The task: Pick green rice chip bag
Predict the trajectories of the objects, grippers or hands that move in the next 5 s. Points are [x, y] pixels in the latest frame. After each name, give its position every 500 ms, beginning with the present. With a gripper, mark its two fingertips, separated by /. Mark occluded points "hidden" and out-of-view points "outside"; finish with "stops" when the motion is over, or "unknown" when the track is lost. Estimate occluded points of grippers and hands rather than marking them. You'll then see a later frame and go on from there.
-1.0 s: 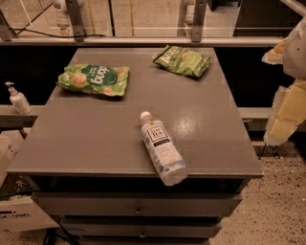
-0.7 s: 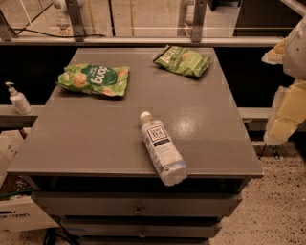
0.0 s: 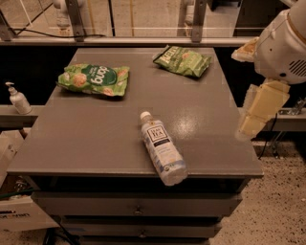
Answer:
robot gripper: [242, 139]/[242, 122] [203, 136]/[203, 119] [164, 132]/[164, 117] [133, 125]/[134, 110] [118, 110]/[120, 97] [102, 97]/[106, 85] [88, 93]/[93, 80] [78, 93]/[85, 78] [75, 94]/[82, 77] [75, 97]/[83, 78] [78, 97]/[85, 81]

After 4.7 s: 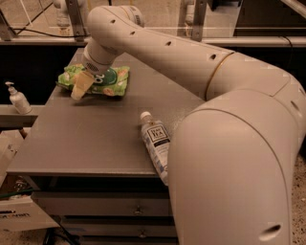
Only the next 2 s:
green rice chip bag: [94, 80] [94, 80] [94, 79] [96, 74] [99, 57]
robot gripper: [76, 99]/[83, 79] [80, 97]/[86, 83] [85, 93]/[88, 83] [89, 82]/[91, 76] [91, 62]/[93, 56]

